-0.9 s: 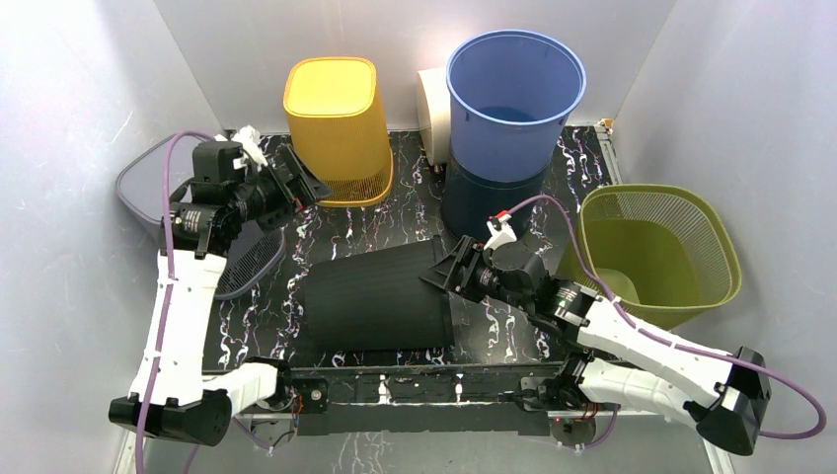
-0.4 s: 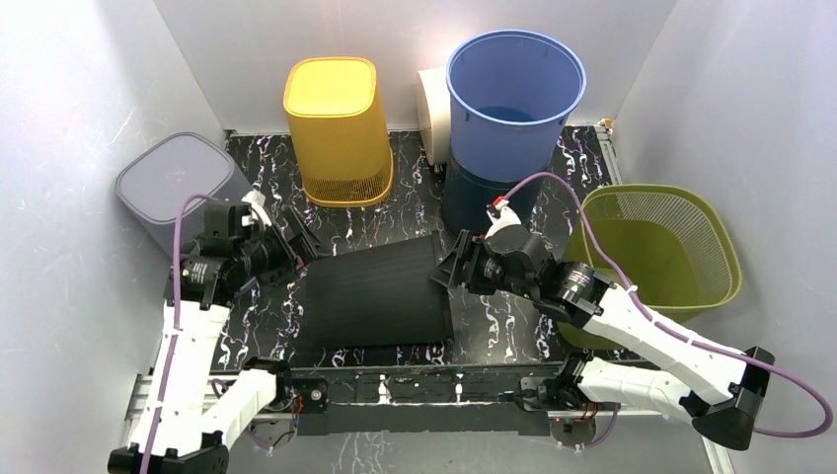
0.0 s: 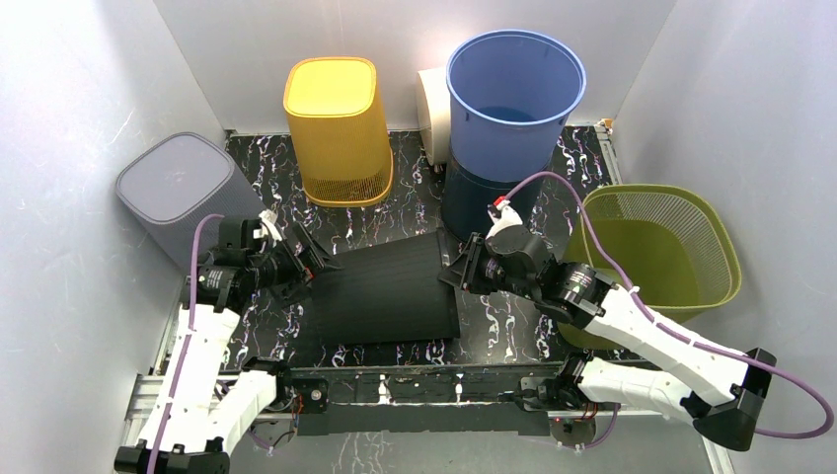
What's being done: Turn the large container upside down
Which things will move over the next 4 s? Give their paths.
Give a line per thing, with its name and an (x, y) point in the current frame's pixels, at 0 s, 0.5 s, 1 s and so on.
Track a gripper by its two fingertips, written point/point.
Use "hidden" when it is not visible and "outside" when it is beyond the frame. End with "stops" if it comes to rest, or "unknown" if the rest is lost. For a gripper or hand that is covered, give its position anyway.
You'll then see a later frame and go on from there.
black ribbed bin: (385, 292) (377, 277) (377, 248) (381, 232) (411, 225) (396, 221) stops
robot's left gripper: (316, 291)/(343, 266) (313, 251)/(339, 229) (332, 213)/(347, 196) (345, 216)/(356, 199) (329, 209)/(349, 192) (249, 280)/(285, 252) (222, 264)/(259, 239) (179, 243)/(215, 212) (132, 264)/(160, 226)
robot's right gripper: (442, 276)/(444, 276) (439, 278)/(441, 279) (420, 301)/(422, 302) (405, 291)/(422, 301) (433, 301)/(465, 312) (439, 283)/(473, 291) (433, 283)/(469, 289) (439, 283)/(475, 287) (431, 288)/(467, 289)

